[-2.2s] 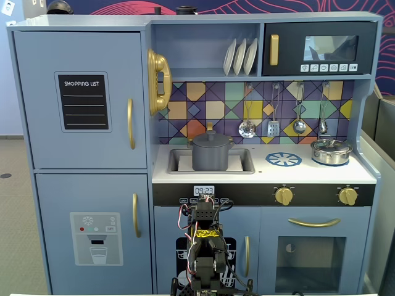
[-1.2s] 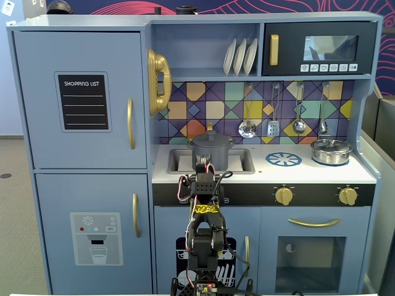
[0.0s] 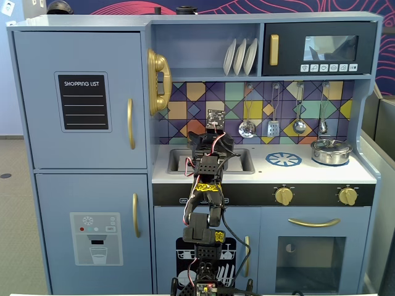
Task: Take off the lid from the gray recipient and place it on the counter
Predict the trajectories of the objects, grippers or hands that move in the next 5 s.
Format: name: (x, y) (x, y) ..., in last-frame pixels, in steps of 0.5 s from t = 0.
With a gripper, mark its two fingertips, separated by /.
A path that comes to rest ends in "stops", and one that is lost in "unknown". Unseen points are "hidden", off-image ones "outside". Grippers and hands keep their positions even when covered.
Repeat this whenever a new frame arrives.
gray pot lid: (210, 139) (210, 139) (210, 139) (210, 139) (210, 139) (210, 137) (210, 134) (222, 131) (251, 131) (272, 147) (278, 160)
black robot gripper: (190, 133)/(214, 138) (190, 135)/(214, 138) (190, 137)/(214, 137) (192, 136)/(214, 135) (200, 136)/(214, 135) (206, 133)/(214, 132) (206, 129)/(214, 129) (218, 126)/(225, 126) (247, 126)/(254, 127) (267, 141)/(275, 142) (275, 154)/(282, 155)

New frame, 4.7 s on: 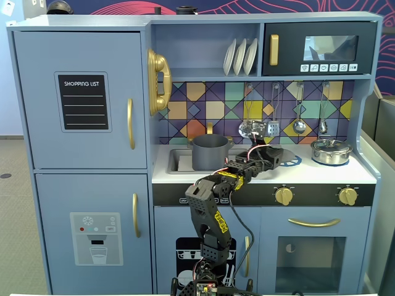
gray pot lid: (277, 155) (279, 163) (278, 165) stops
black robot gripper: (273, 149)/(280, 150) (276, 157)/(283, 159) (275, 159)/(282, 161) (274, 160)/(282, 162) (273, 160)/(287, 162) (267, 151)/(285, 154) (224, 161)/(236, 164) (218, 177)/(228, 179) (212, 193)/(220, 194) (206, 209)/(211, 210) (206, 211)/(210, 211)

